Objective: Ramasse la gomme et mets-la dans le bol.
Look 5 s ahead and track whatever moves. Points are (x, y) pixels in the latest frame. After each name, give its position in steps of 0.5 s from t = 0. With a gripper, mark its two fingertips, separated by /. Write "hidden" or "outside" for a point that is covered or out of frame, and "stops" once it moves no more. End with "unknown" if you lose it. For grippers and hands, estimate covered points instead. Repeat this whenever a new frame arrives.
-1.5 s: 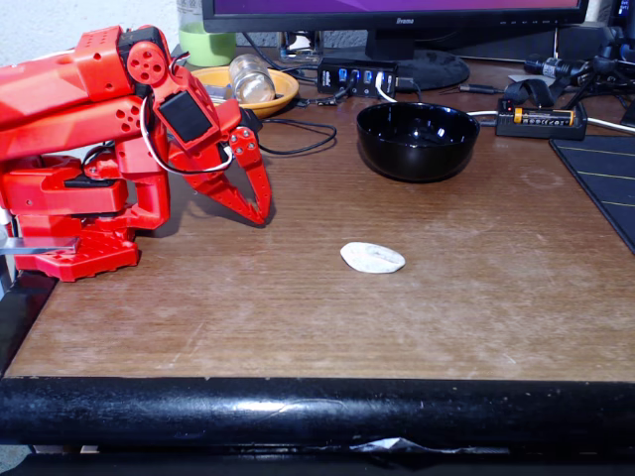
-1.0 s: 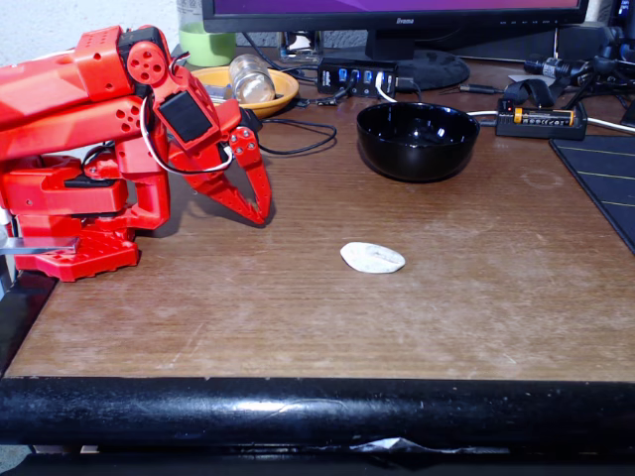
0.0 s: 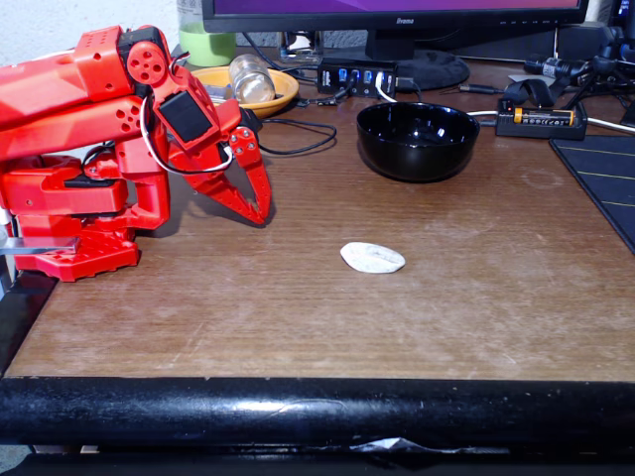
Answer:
red gripper: (260, 223)/(265, 219) (266, 218)/(271, 214) (271, 212)/(276, 208) (303, 188)/(307, 184) (344, 160)/(348, 155) (353, 161)/(358, 154) (371, 180)/(379, 168) (376, 197)/(390, 178) (378, 213)/(399, 186) (379, 230)/(408, 195) (373, 240)/(402, 206)

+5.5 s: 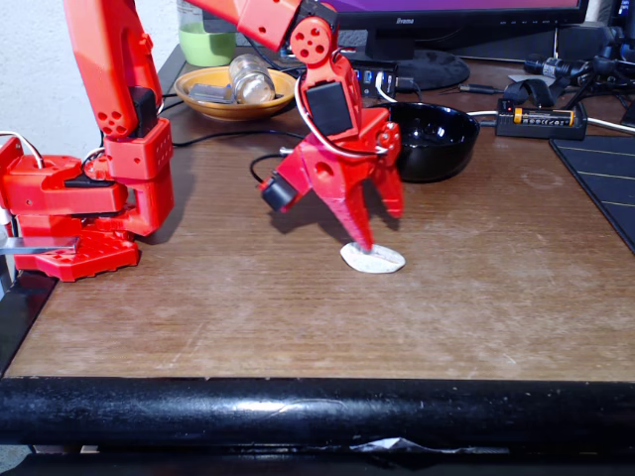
white eraser: (373, 258) (373, 258) (373, 258) (373, 258) (373, 258) (373, 258) (373, 258) (373, 258) (373, 258) (376, 260) (385, 246)
red gripper: (367, 250)/(397, 216) (353, 244)/(380, 212) (352, 236)/(375, 203) (346, 238)/(366, 203) (354, 254)/(377, 218) (342, 268)/(366, 231) (339, 273)/(362, 237) (345, 275)/(366, 238) (351, 274)/(372, 238) (353, 273)/(367, 246) (359, 258)/(378, 231)

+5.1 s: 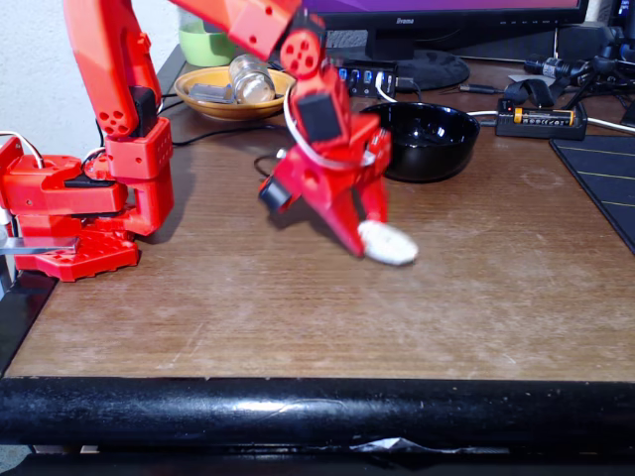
white eraser: (387, 243) (410, 142) (358, 76) (330, 62) (356, 68) (378, 67) (397, 84) (416, 100) (425, 110) (432, 136) (437, 152)
red gripper: (360, 255)/(381, 227) (385, 156)/(411, 125) (337, 91)/(364, 62) (309, 76)/(327, 49) (335, 78)/(352, 55) (358, 77)/(375, 54) (376, 92)/(395, 71) (395, 108)/(415, 87) (404, 112)/(424, 93) (401, 111)/(411, 102) (378, 121)/(383, 117)

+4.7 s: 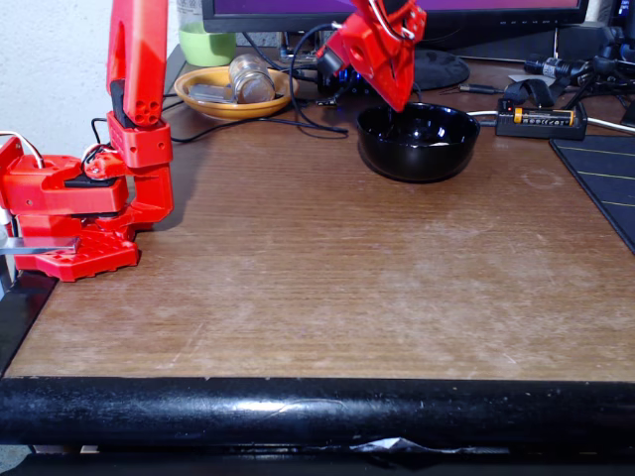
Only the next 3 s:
red gripper: (399, 111)/(403, 107) (365, 128)/(370, 123) (315, 126)/(320, 122) (277, 169)/(282, 165) (262, 228)/(267, 224) stops

